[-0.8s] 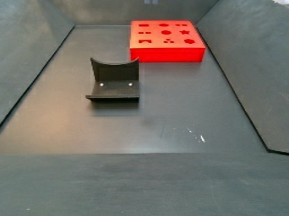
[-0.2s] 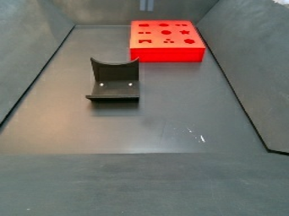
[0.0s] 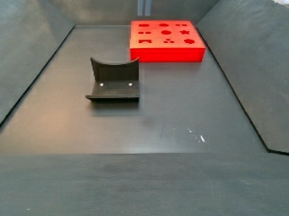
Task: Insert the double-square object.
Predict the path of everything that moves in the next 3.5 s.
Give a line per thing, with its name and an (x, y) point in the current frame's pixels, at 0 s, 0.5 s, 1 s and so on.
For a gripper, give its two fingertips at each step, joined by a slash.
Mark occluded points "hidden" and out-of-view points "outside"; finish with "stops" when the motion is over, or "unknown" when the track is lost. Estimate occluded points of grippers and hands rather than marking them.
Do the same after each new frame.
blue-grey double-square peg: (144, 7) (144, 9) (146, 11) (147, 13) (147, 15) (147, 18) (147, 19) (147, 20)
robot gripper: outside outside outside outside outside (140, 3)/(156, 4) (140, 7)/(156, 8) (140, 9)/(156, 10)

